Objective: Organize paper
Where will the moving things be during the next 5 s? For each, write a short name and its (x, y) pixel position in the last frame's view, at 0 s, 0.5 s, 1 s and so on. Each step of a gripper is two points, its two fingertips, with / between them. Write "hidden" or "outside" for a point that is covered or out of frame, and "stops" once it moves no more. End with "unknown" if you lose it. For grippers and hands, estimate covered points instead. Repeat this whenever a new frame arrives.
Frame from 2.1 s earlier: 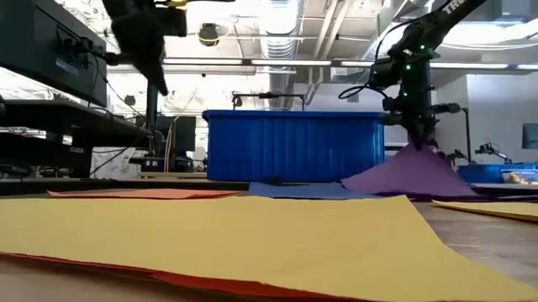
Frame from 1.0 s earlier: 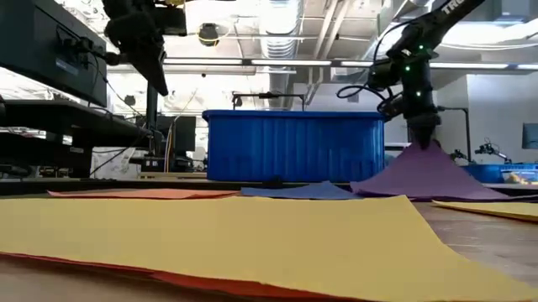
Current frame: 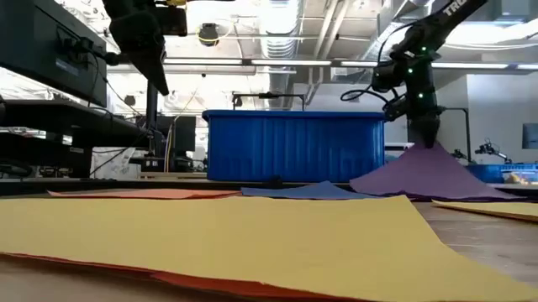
purple paper sheet: (430, 178) (426, 185) (425, 189) stops
left gripper: (166, 95)/(163, 94) (170, 93)/(166, 93) (169, 94)/(165, 93) (159, 98)/(156, 97) (151, 101)/(148, 100) (150, 102)/(146, 101) (150, 102)/(146, 101) (152, 102)/(148, 101) (152, 102)/(149, 101) (171, 119)/(168, 119) (203, 149)/(200, 149)
right gripper: (428, 148)/(431, 147) (355, 124)/(362, 125) (282, 134)/(290, 136) (237, 180)/(243, 180) (238, 194)/(243, 193) (239, 189)/(244, 189) (234, 175)/(239, 174) (243, 171)/(248, 170) (248, 169)/(252, 168) (265, 141)/(270, 140) (294, 96)/(298, 96)

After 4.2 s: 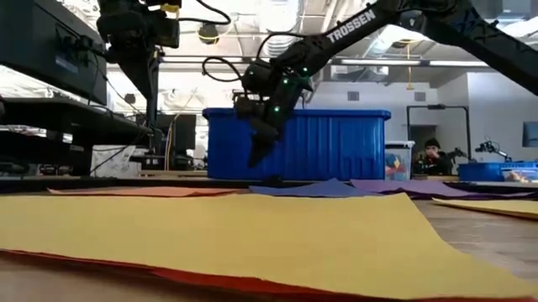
yellow paper sheet: (261, 242) (261, 242) (261, 242) (261, 242) (261, 242) (261, 242) (261, 242) (261, 242) (261, 242) (261, 242) (227, 247)
red paper sheet: (240, 250) (240, 250) (240, 250) (240, 250) (240, 250) (240, 250) (240, 250) (240, 250) (240, 250) (240, 250) (221, 252)
left gripper: (152, 102)/(149, 101) (184, 131)/(181, 131) (216, 161)/(212, 161) (244, 186)/(240, 186) (253, 187)/(249, 186) (247, 171)/(243, 170) (227, 160)/(224, 159) (208, 149)/(204, 148) (208, 161)/(203, 160) (213, 179)/(208, 178) (226, 169)/(220, 168)
right gripper: (248, 169)/(252, 167) (277, 123)/(281, 123) (306, 78)/(310, 78) (329, 43)/(333, 43) (332, 45)/(336, 46) (338, 55)/(343, 56) (361, 103)/(371, 106) (384, 151)/(399, 155) (388, 174)/(406, 179) (388, 190)/(408, 195) (372, 180)/(391, 190)

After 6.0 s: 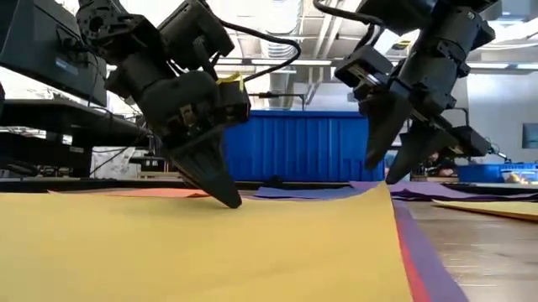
yellow paper sheet: (204, 248) (204, 248) (275, 239) (367, 217) (511, 167) (521, 193) (523, 196) (517, 204) (513, 208) stops
red paper sheet: (206, 252) (206, 252) (199, 251) (193, 251) (189, 250) (189, 250) (189, 250) (189, 250) (189, 250) (186, 249) (180, 248)
purple paper sheet: (229, 252) (229, 252) hidden hidden (210, 251) stops
left gripper: (238, 206)/(232, 206) (238, 206)/(232, 206) (244, 177)/(218, 173) (248, 141)/(204, 138) (243, 98)/(197, 108) (238, 107)/(192, 113) (237, 107)/(192, 113) (232, 111)/(188, 115) (217, 165)/(196, 166) (210, 202)/(204, 202) (213, 206)/(207, 206)
right gripper: (369, 169)/(389, 184) (365, 190)/(391, 200) (369, 166)/(385, 168) (372, 148)/(381, 143) outside outside outside (408, 81)/(422, 99) (380, 142)/(400, 158) (361, 183)/(385, 198) (359, 183)/(385, 197)

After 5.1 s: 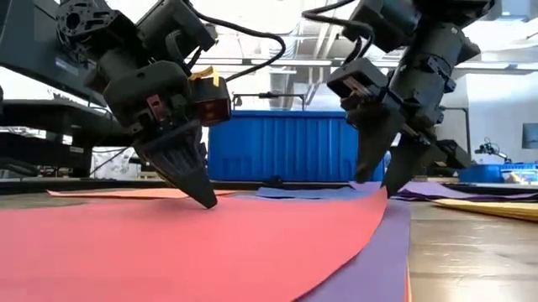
red paper sheet: (179, 247) (153, 243) (157, 229) (89, 202) (16, 175) (8, 188) (16, 195) (25, 205) stops
orange paper stack: (146, 194) (146, 194) (146, 194) (146, 194) (146, 194) (146, 194) (146, 194) (146, 194) (146, 194) (141, 194) (116, 193)
purple paper sheet: (213, 251) (195, 247) stops
orange paper sheet: (214, 253) (198, 251) stops
left gripper: (214, 206)/(208, 206) (216, 205)/(210, 206) (163, 124)/(150, 125) (115, 37)/(92, 40) (102, 30)/(80, 33) (101, 30)/(79, 34) (109, 40)/(91, 43) (137, 82)/(127, 82) (166, 153)/(162, 152) (171, 194)/(167, 194) (155, 191)/(151, 191)
right gripper: (359, 183)/(385, 197) (353, 199)/(362, 200) (309, 125)/(315, 127) (204, 100)/(209, 105) (114, 120)/(119, 123) (102, 141)/(106, 145) (137, 108)/(145, 121) (220, 41)/(246, 63) (288, 4)/(333, 22) (309, 8)/(354, 18) (309, 9)/(355, 19)

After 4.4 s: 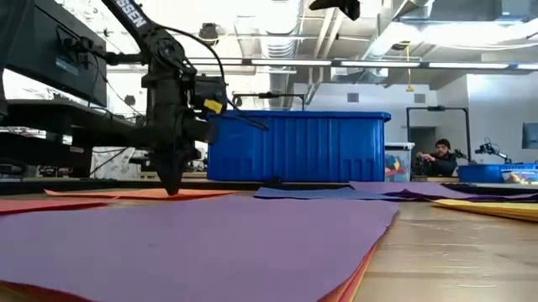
orange paper stack: (146, 194) (119, 193) (106, 192) stops
purple paper sheet: (195, 247) (195, 247) (195, 247) (195, 247) (195, 247) (190, 246) (179, 245) (164, 240) (159, 237) (169, 214) (181, 220)
orange paper sheet: (198, 251) (198, 251) (198, 251) (198, 251) (198, 251) (193, 250) (181, 249) (170, 245) (168, 243) (168, 249) (168, 248)
left gripper: (174, 195)/(170, 195) (158, 194)/(154, 194) (144, 180)/(140, 180) (200, 134)/(195, 133) (230, 156)/(225, 155) (241, 195)/(235, 195) (244, 206)/(237, 206) stops
right gripper: (309, 8)/(354, 18) (309, 8)/(354, 19) (313, 13)/(359, 21) (352, 79)/(365, 91) (379, 157)/(395, 175) (385, 182)/(406, 200) (387, 192)/(411, 209) (363, 168)/(385, 192) (362, 122)/(385, 152) (363, 149)/(389, 176) (367, 189)/(401, 213)

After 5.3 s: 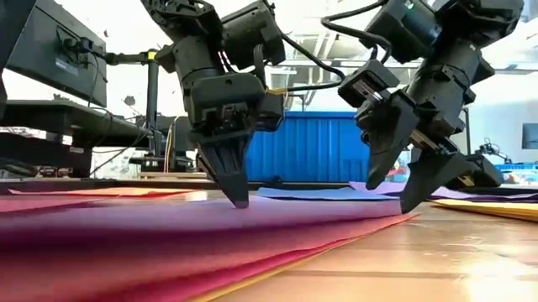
purple paper sheet: (181, 220) (168, 235) (167, 236) (165, 236) (162, 240) (163, 239) (303, 204) (420, 163) (430, 171) (422, 173) (423, 174)
orange paper sheet: (168, 248) (166, 242) stops
left gripper: (245, 207)/(239, 207) (245, 208)/(238, 208) (245, 208)/(238, 208) (245, 208)/(238, 208) (245, 208)/(238, 208) (247, 208)/(241, 208) (237, 130)/(232, 129) (239, 93)/(235, 92) (226, 107)/(222, 107) stops
right gripper: (370, 189)/(403, 212) (367, 174)/(397, 202) (365, 174)/(395, 202) (363, 173)/(393, 202) (350, 173)/(384, 185) (340, 182)/(358, 183) (372, 152)/(380, 148) (432, 120)/(437, 117) (422, 147)/(425, 144) (413, 152)/(417, 149) (419, 156)/(423, 154)

